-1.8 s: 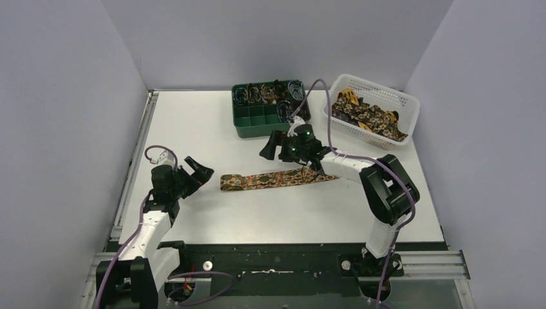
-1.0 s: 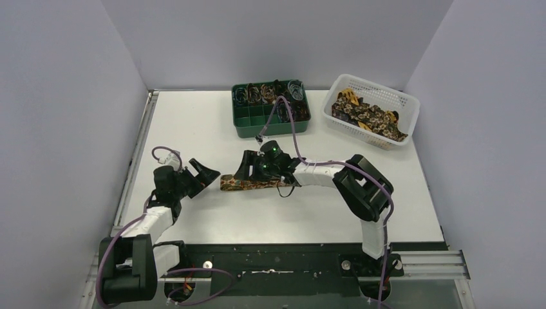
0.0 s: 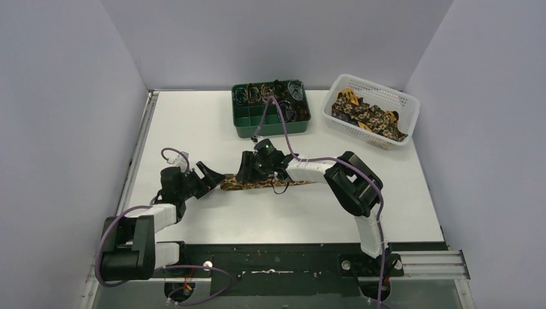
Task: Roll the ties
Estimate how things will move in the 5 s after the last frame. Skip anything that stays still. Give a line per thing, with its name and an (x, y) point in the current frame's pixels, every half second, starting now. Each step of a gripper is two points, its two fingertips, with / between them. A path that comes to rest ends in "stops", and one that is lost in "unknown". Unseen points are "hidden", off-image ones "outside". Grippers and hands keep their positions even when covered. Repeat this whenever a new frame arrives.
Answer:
robot's left gripper: (214, 184)/(225, 176) (219, 184)/(230, 177) (223, 181)/(231, 176) (225, 181)/(231, 177) (226, 181)/(231, 178) (221, 175)/(227, 174) (219, 174)/(227, 174) (229, 171)/(236, 173) (241, 174)/(252, 178) (244, 167)/(263, 171) (203, 178)/(224, 171)
robot's right gripper: (237, 178)/(247, 179) (238, 179)/(246, 179) (239, 179)/(246, 179) (239, 179)/(246, 179) (237, 179)/(247, 178) (256, 165)/(267, 166) (265, 164)/(277, 164) (280, 161)/(292, 163) (287, 162)/(300, 165) (283, 160)/(295, 163) (252, 169)/(265, 170)

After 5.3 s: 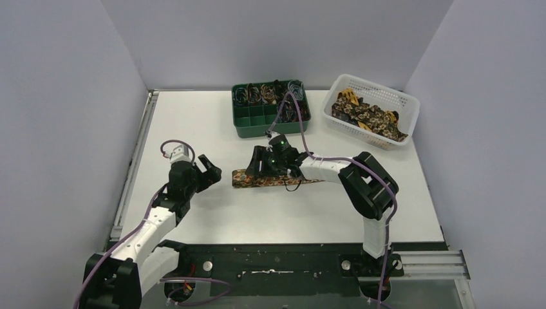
robot's left gripper: (201, 179)/(220, 170) (207, 179)/(224, 170) (216, 179)/(232, 172) (225, 181)/(238, 175) (233, 180)/(243, 176) (237, 178)/(245, 175) (238, 177)/(246, 174) (235, 176)/(244, 173) (239, 177)/(247, 175) stops

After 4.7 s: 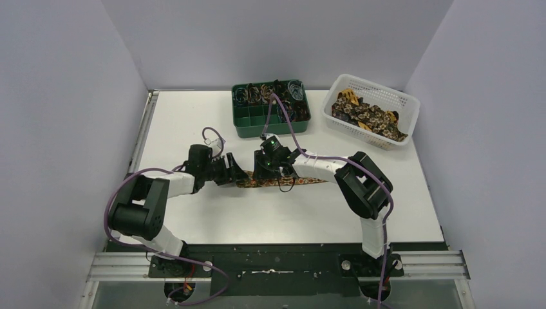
patterned brown tie: (282, 178) (282, 178) (275, 180) (271, 179) (273, 178) (280, 178) (287, 178) (294, 178) stops
robot's left gripper: (237, 179)/(247, 177) (240, 180)/(245, 178) (230, 182)/(236, 181) (223, 176)/(230, 176) (229, 172)/(236, 173) (240, 170)/(246, 172) (252, 167)/(258, 170) (263, 166)/(270, 169) (268, 170)/(278, 175) (273, 171)/(287, 177) (245, 164)/(265, 166)
robot's right gripper: (254, 177)/(262, 176) (253, 177)/(262, 177) (257, 169)/(270, 169) (276, 163)/(289, 165) (277, 165)/(290, 166) (290, 165)/(303, 168) (293, 167)/(304, 172) (295, 169)/(303, 174) (299, 167)/(308, 172) (305, 163)/(315, 169) (283, 163)/(300, 152)

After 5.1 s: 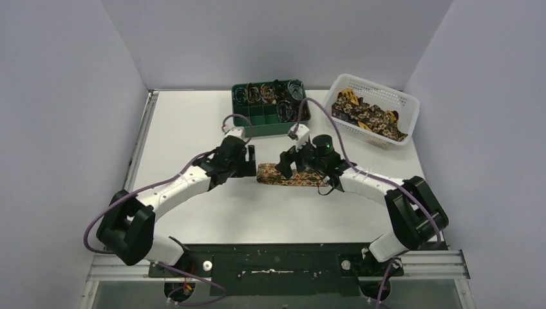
patterned brown tie: (294, 175) (294, 176) (293, 176) (293, 176) (287, 182) (280, 187) (275, 190) stops
robot's left gripper: (236, 169)/(255, 169) (207, 179)/(224, 172) (209, 180)/(226, 174) (210, 181)/(227, 174) (210, 182)/(227, 176) (210, 182)/(227, 176) (207, 180)/(224, 173) (207, 180)/(224, 173) (207, 181)/(224, 173) (201, 179)/(221, 170) (200, 181)/(220, 170)
robot's right gripper: (276, 166)/(292, 151) (267, 179)/(273, 156) (263, 181)/(266, 157) (262, 182)/(265, 158) (262, 183)/(263, 165) (252, 193)/(252, 181) (241, 205)/(241, 182) (241, 200)/(241, 184) (241, 202)/(241, 181) (239, 186)/(245, 161) (251, 169)/(270, 160)

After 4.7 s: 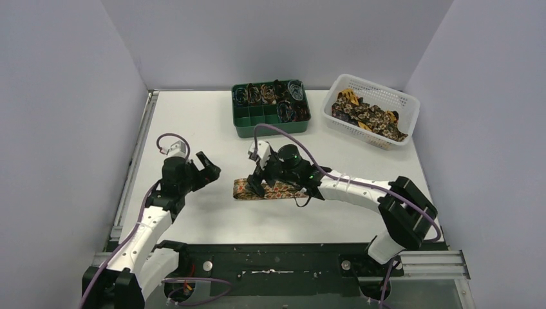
robot's left gripper: (199, 179)/(219, 169) (202, 180)/(221, 169) (202, 178)/(220, 168) (204, 178)/(221, 169) (217, 181)/(232, 175) (227, 187)/(241, 182) (230, 187)/(243, 183) (230, 186)/(243, 183) (234, 187)/(247, 185) (240, 186)/(250, 183) (241, 189)/(253, 185)
robot's right gripper: (245, 186)/(257, 162) (250, 172)/(269, 170) (247, 181)/(261, 182) (249, 185)/(259, 186) (253, 185)/(260, 186) (256, 189)/(265, 191) (252, 183)/(263, 185) (258, 184)/(266, 186) stops

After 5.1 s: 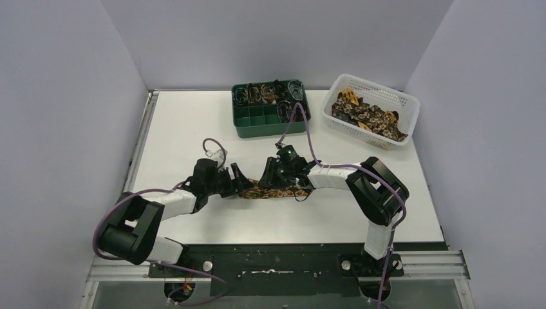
patterned brown tie: (275, 189) (275, 189) (275, 189) (269, 188) (264, 187) stops
robot's left gripper: (241, 189)/(253, 185) (241, 189)/(252, 185) (242, 189)/(249, 187) (234, 186)/(242, 185) (230, 181)/(239, 182) (231, 179)/(240, 181) (244, 179)/(256, 185) (249, 177)/(269, 185) (222, 171)/(247, 169) (210, 185)/(231, 176) (217, 182)/(237, 175)
robot's right gripper: (259, 185)/(266, 186) (259, 185)/(266, 186) (258, 185)/(266, 186) (265, 166)/(275, 168) (287, 165)/(296, 168) (292, 166)/(302, 170) (298, 167)/(308, 171) (299, 167)/(309, 172) (284, 166)/(293, 170) (251, 178)/(261, 180) (258, 183)/(267, 184)

